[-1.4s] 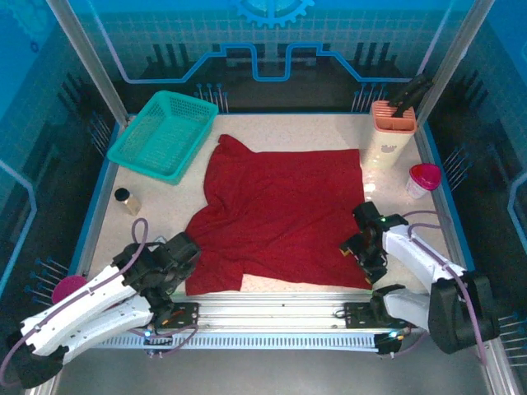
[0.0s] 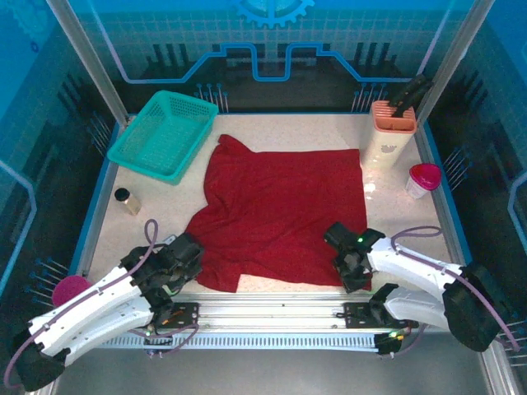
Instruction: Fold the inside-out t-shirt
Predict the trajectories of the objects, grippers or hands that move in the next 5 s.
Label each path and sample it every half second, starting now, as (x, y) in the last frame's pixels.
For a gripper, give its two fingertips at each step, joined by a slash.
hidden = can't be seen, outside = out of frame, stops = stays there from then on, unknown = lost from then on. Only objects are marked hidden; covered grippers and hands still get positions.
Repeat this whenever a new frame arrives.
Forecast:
red t-shirt: (278, 216) (279, 209) (279, 202) (280, 197) (280, 197) (281, 198) (284, 204) (287, 211) stops
robot's left gripper: (192, 270)/(192, 270) (168, 266)/(168, 265) (180, 231)/(181, 230) (200, 187)/(211, 184) (201, 237)/(219, 231) (197, 246)/(202, 244) (183, 245)/(183, 245) (167, 248)/(180, 241) (211, 221)/(230, 212) (219, 216)/(234, 210) (214, 213)/(227, 207)
robot's right gripper: (341, 272)/(348, 286) (355, 267)/(355, 268) (359, 236)/(359, 237) (345, 205)/(350, 214) (341, 223)/(357, 237) (354, 235)/(361, 242) (377, 240)/(378, 241) (379, 238)/(392, 250) (369, 230)/(378, 245) (368, 227)/(373, 240) (374, 225)/(375, 227)

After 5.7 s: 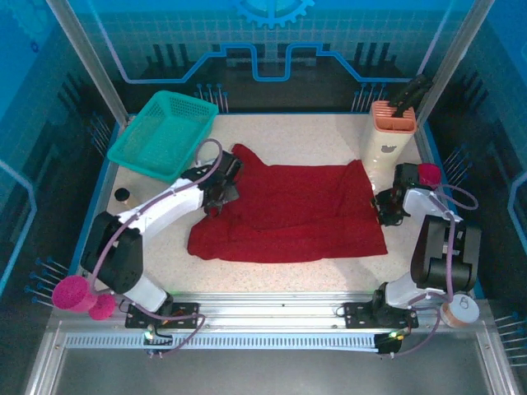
red t-shirt: (287, 211) (287, 211) (287, 211) (287, 212) (286, 212) (286, 212) (286, 212) (286, 216) (285, 218) (280, 221) (279, 228)
robot's left gripper: (213, 198)/(229, 192) (198, 234)/(213, 224) (187, 253)/(200, 243) (184, 260)/(192, 252) (188, 255)/(189, 254) (185, 255)/(197, 244) (207, 238)/(213, 233) (220, 246)/(225, 243) (201, 259)/(209, 254) (220, 250)/(227, 246) (193, 266)/(201, 261)
robot's right gripper: (374, 207)/(378, 217) (301, 182)/(315, 181) (230, 244)/(240, 229) (229, 229)/(235, 223) (250, 196)/(250, 196) (266, 192)/(275, 188) (302, 228)/(316, 226) (318, 250)/(331, 250) (317, 239)/(331, 241) (292, 254)/(306, 254) (318, 245)/(336, 250)

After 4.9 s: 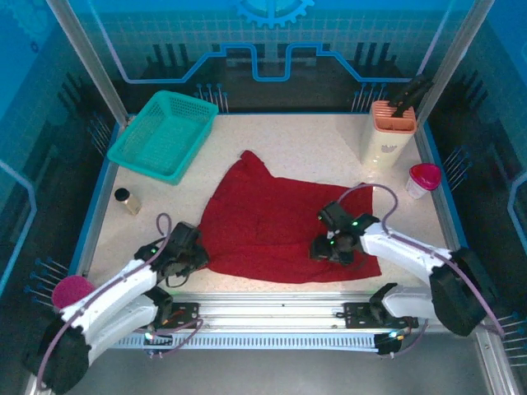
red t-shirt: (279, 228) (279, 228) (279, 228) (279, 228) (279, 228) (279, 228) (281, 227) (284, 224) (282, 224) (280, 223) (274, 217)
robot's left gripper: (196, 262)/(204, 257) (195, 242)/(214, 234) (235, 157)/(251, 155) (234, 158)/(246, 155) (237, 173)/(242, 173) (229, 168)/(235, 167) (237, 163)/(237, 162) (237, 158)/(246, 156) (257, 161)/(260, 161) (230, 154)/(230, 154) (214, 143)/(223, 144)
robot's right gripper: (315, 256)/(332, 259) (321, 193)/(336, 201) (336, 167)/(352, 175) (359, 167)/(378, 174) (277, 161)/(290, 156) (239, 154)/(252, 150) (257, 156)/(258, 156) (271, 148)/(278, 152) (302, 148)/(313, 154) (354, 169)/(369, 177) (345, 172)/(362, 171)

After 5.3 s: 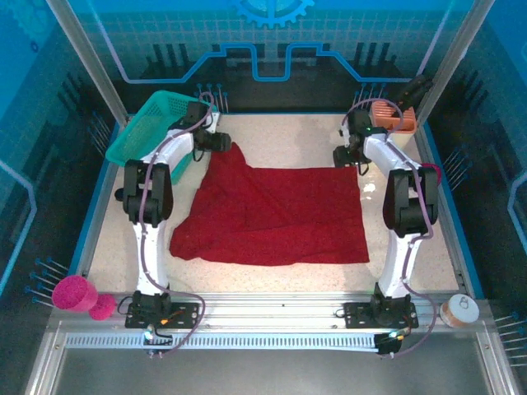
robot's left gripper: (213, 145)/(226, 145) (223, 152)/(237, 152) (228, 158)/(231, 157) (226, 133)/(226, 133) (218, 159)/(218, 159) (209, 177)/(209, 177) (199, 206)/(209, 203) (211, 193)/(224, 189) (216, 199)/(217, 199) (204, 221)/(205, 220) (225, 211)/(229, 211)
robot's right gripper: (340, 163)/(357, 160) (341, 167)/(357, 160) (346, 172)/(353, 170) (352, 159)/(353, 159) (349, 177)/(350, 177) (355, 194)/(356, 194) (352, 225)/(360, 230) (345, 202)/(358, 208) (355, 210)/(355, 210) (354, 189)/(358, 192) (346, 186)/(356, 193)

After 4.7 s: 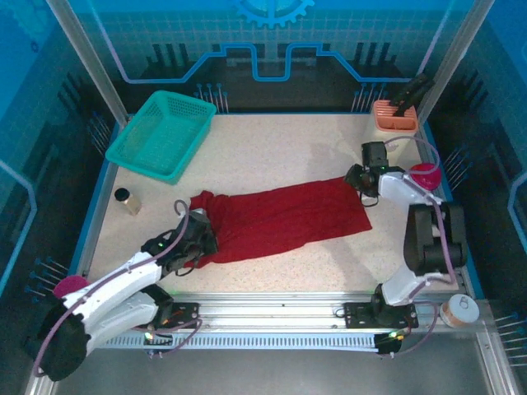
red t-shirt: (274, 221) (273, 221) (273, 221) (277, 224) (284, 231) (282, 231) (278, 225) (268, 201) (268, 201) (268, 201) (267, 191)
cream and orange knife holder: (390, 132) (390, 132) (390, 131) (385, 128) (380, 129) stops
robot's left gripper: (212, 240)/(212, 240) (232, 205)/(239, 206) (226, 245)/(233, 245) (268, 268)/(274, 268) (280, 250)/(294, 256) (229, 239)/(254, 241) (228, 255)/(248, 251) (222, 257)/(241, 251) (236, 249)/(247, 248) (241, 210)/(254, 205) (249, 195)/(262, 190)
robot's right gripper: (351, 179)/(362, 186) (339, 198)/(349, 205) (337, 183)/(341, 187) (312, 158)/(316, 162) (305, 152)/(311, 158) (303, 167)/(310, 170) (297, 160)/(299, 162) (260, 139)/(262, 141) (276, 128)/(282, 128) (260, 274)/(261, 259) (254, 259)/(257, 248)

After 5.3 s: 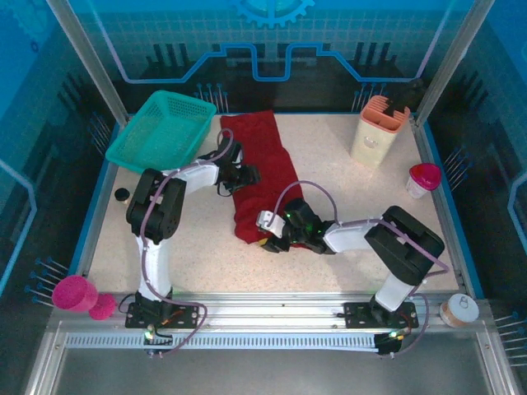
robot's right gripper: (261, 242)/(265, 229) (247, 261)/(252, 248) (244, 252)/(247, 246) (250, 245)/(256, 235) (244, 241)/(248, 235) (250, 247)/(250, 247) (262, 276)/(262, 275) (229, 270)/(232, 255) (247, 250)/(246, 246) (257, 247)/(257, 247) (263, 266)/(259, 260)

